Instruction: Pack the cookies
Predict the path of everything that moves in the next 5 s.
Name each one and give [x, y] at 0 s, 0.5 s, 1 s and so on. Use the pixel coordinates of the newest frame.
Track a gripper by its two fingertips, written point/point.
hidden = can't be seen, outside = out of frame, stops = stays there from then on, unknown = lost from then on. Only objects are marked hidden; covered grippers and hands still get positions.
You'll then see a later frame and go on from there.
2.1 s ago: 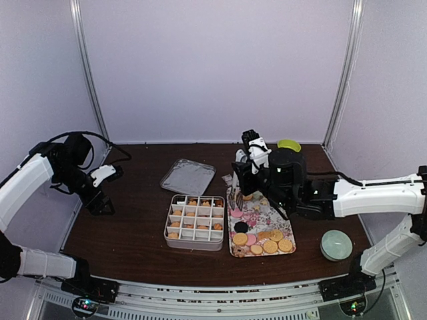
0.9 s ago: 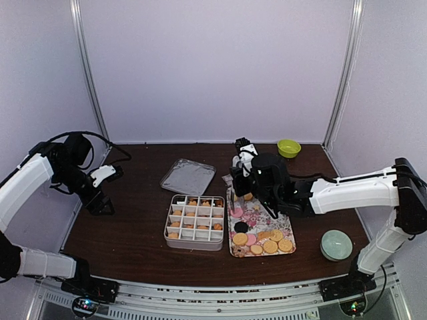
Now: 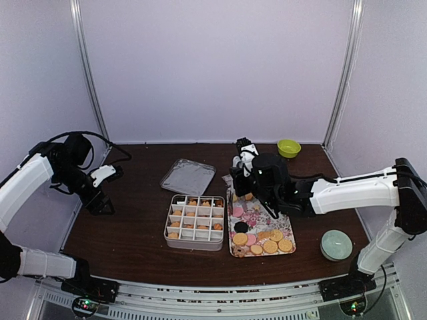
white-handled metal tongs: [236, 185] [238, 186] [233, 186] [208, 196] [180, 212] [179, 211] [190, 204] [195, 203] [196, 204] [199, 203] [246, 190]
pink round cookie: [238, 211] [238, 211] [232, 212] [209, 221] [189, 235] [189, 233] [190, 233] [189, 233] stops
robot's right gripper: [231, 170]/[240, 167] [235, 172]/[243, 169] [240, 163]/[248, 161] [194, 177]/[203, 171] [171, 197]/[179, 190] [171, 196]/[181, 188] [184, 187]/[194, 181] [191, 182]/[200, 179] [192, 184]/[201, 181] [193, 184]/[200, 181] [246, 173]/[255, 171]

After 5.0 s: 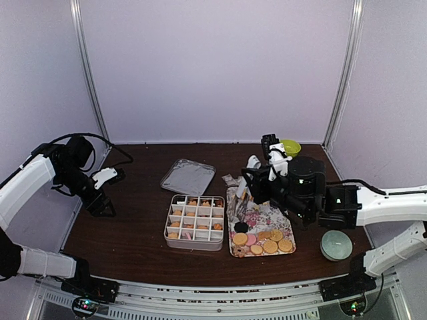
white-handled metal tongs: [246, 189] [258, 202] [260, 210] [256, 213] [257, 212] [259, 209] [264, 203] [263, 198] stops
pink round cookie: [250, 239] [250, 239] [250, 239] [249, 240] [249, 240] [254, 234] [260, 227] [262, 226] [261, 227] [260, 227] [257, 226]
rectangular tan biscuit: [264, 235] [264, 235] [264, 235] [266, 234] [266, 235] [270, 232] [276, 228] [276, 227] [276, 227] [277, 227] [280, 226]
robot's right gripper: [243, 171]/[251, 169] [262, 190]/[271, 188] [255, 196]/[264, 192] [250, 198]/[258, 194] [253, 196]/[262, 192] [250, 198]/[259, 194] [258, 188]/[267, 184] [257, 182]/[267, 177] [255, 181]/[265, 177] [261, 186]/[270, 183] [260, 181]/[268, 177]

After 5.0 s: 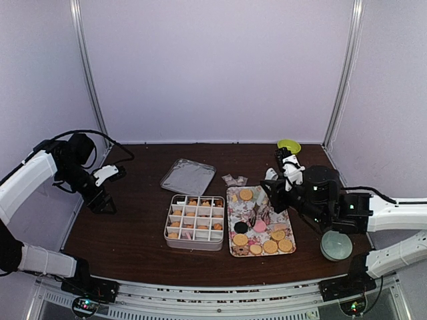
white-handled metal tongs: [264, 199] [218, 203] [206, 203] [203, 203] [204, 201] [211, 204] [215, 204] [215, 205] [221, 203] [238, 206] [264, 216]
pink round cookie: [260, 226] [219, 231] [209, 233] [207, 234] [207, 235] [206, 234] [207, 234] [207, 235] [202, 236] stops
robot's right gripper: [261, 183]/[270, 179] [209, 178]/[218, 172] [196, 190]/[205, 184] [194, 191]/[204, 184] [195, 186]/[205, 180] [206, 181]/[216, 177] [211, 186]/[219, 183] [211, 188]/[218, 185] [202, 185]/[209, 181] [232, 182]/[239, 179] [261, 202]/[268, 198]

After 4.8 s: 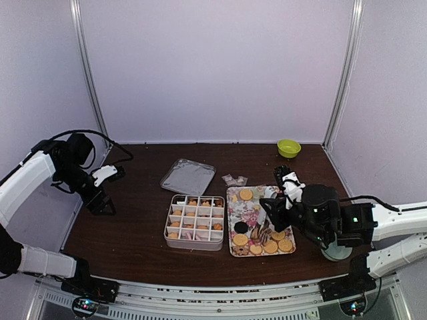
white-handled metal tongs: [264, 215] [264, 217] [262, 220] [262, 221] [263, 220] [264, 215] [266, 209] [261, 217] [260, 219] [258, 223] [258, 223]
robot's right gripper: [261, 202]/[268, 198] [261, 201]/[269, 198] [263, 201]/[271, 197] [259, 204]/[267, 200] [261, 202]/[270, 199] [263, 199]/[271, 195] [263, 192]/[270, 188] [256, 203]/[265, 198] [257, 202]/[266, 198] [255, 206]/[264, 202] [257, 205]/[265, 201]

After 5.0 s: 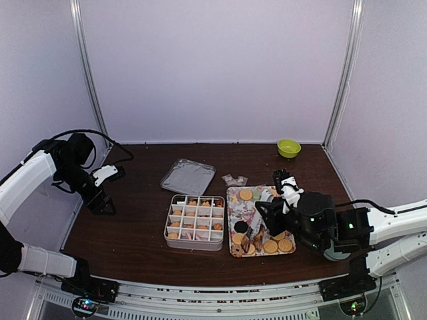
white-handled metal tongs: [258, 223] [264, 218] [262, 221] [262, 218] [257, 222] [261, 221] [266, 220] [260, 218] [247, 215] stops
robot's left gripper: [106, 199]/[115, 213] [106, 198]/[115, 212] [106, 198]/[115, 212] [106, 198]/[115, 212] [106, 198]/[115, 212] [106, 198]/[115, 212] [106, 198]/[115, 212] [106, 198]/[115, 212] [107, 198]/[115, 212] [111, 199]/[119, 211] [94, 181]/[109, 200]
robot's right gripper: [257, 205]/[265, 201] [263, 200]/[271, 197] [259, 204]/[267, 201] [259, 204]/[269, 200] [256, 206]/[266, 201] [255, 205]/[264, 201] [265, 203]/[274, 199] [265, 201]/[277, 196] [260, 210]/[269, 205] [245, 195]/[254, 191] [244, 211]/[252, 207]

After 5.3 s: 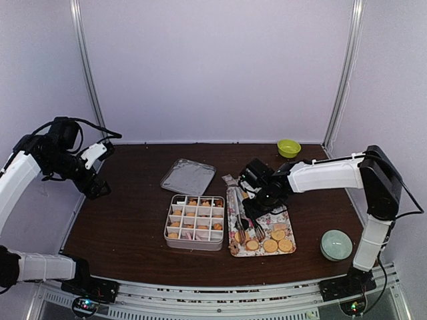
white-handled metal tongs: [244, 215] [243, 216] [249, 196] [236, 156] [223, 140] [210, 125] [209, 135] [209, 147] [210, 157] [218, 166] [246, 187]
robot's left gripper: [95, 173]/[110, 191] [112, 179]/[122, 195] [143, 170]/[147, 188] [182, 148]/[173, 159] [191, 155]/[182, 161] [192, 164]/[192, 164] [188, 182]/[188, 183] [184, 187]/[184, 187] [183, 192]/[183, 192] [182, 192]/[180, 197] [162, 178]/[164, 197]
robot's right gripper: [247, 215]/[255, 211] [247, 211]/[248, 210] [252, 190]/[253, 190] [236, 142]/[237, 142] [222, 116]/[222, 116] [213, 117]/[218, 117] [224, 125]/[237, 122] [210, 147]/[217, 144] [209, 145]/[213, 143] [212, 152]/[214, 150] [253, 188]/[258, 185]

